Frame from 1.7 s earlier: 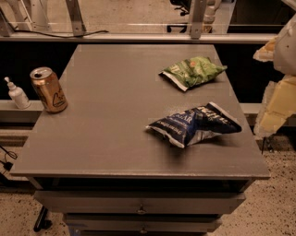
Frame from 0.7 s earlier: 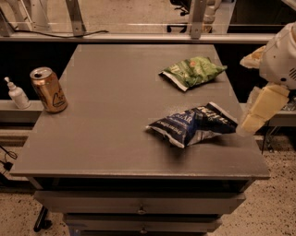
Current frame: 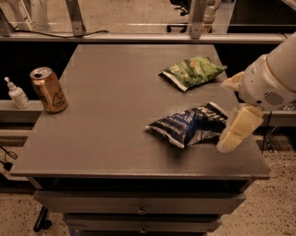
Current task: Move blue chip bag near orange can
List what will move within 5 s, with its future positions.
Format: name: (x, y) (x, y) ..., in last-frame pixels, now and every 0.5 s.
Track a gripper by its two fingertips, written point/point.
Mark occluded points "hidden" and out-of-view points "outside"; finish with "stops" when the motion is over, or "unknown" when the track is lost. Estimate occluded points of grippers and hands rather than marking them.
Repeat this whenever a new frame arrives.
blue chip bag: (194, 124) (194, 124) (194, 124) (192, 125) (191, 126) (183, 106) (174, 93) (158, 88) (129, 78) (112, 75) (96, 75)
robot gripper with yellow fingers: (221, 149)/(222, 85) (205, 149)/(208, 92) (190, 149)/(195, 99) (185, 138)/(190, 109) (185, 130)/(191, 112) (180, 107)/(186, 90) (172, 94)/(179, 76) (156, 88)/(163, 71) (127, 79)/(133, 63) (110, 75)/(115, 60) (94, 76)/(99, 62)

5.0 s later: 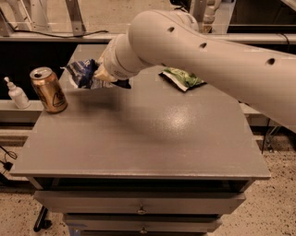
blue chip bag: (96, 75) (87, 80) (83, 86) (82, 89) stops
orange can: (49, 90) (47, 90) (43, 91) stops
robot gripper with yellow fingers: (94, 76)/(99, 62) (85, 81)/(89, 67) (81, 87)/(84, 73) (81, 93)/(83, 76) (82, 98)/(87, 71) (84, 103)/(90, 66) (84, 106)/(93, 61) (85, 108)/(94, 57) (84, 108)/(93, 58) (85, 108)/(91, 64) (85, 108)/(90, 67)

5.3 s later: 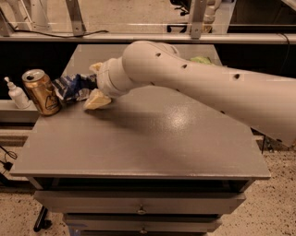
blue chip bag: (84, 88) (93, 89) (120, 91) (121, 90) (121, 90) (121, 90) (121, 90) (120, 91) (117, 92) (114, 91) (108, 84)
robot gripper with yellow fingers: (85, 108)/(90, 67) (94, 99)/(97, 73) (120, 81)/(123, 66) (140, 92)/(153, 43) (140, 100)/(156, 41) (133, 105)/(150, 44) (121, 106)/(138, 47) (112, 104)/(125, 59) (108, 95)/(115, 71) (103, 86)/(106, 77) (96, 76)/(99, 68)

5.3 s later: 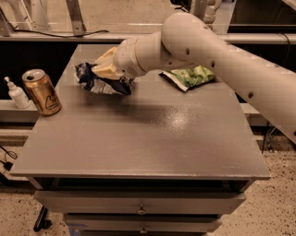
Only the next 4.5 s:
blue chip bag: (105, 80) (95, 82) (85, 83) (82, 88) (81, 92) (81, 93) stops
robot gripper with yellow fingers: (92, 70)/(95, 62) (83, 72)/(85, 64) (73, 74)/(76, 66) (69, 79)/(72, 71) (67, 83)/(70, 75) (67, 102)/(77, 65) (74, 112)/(88, 54) (105, 106)/(118, 50) (141, 101)/(153, 47) (160, 97)/(173, 45)

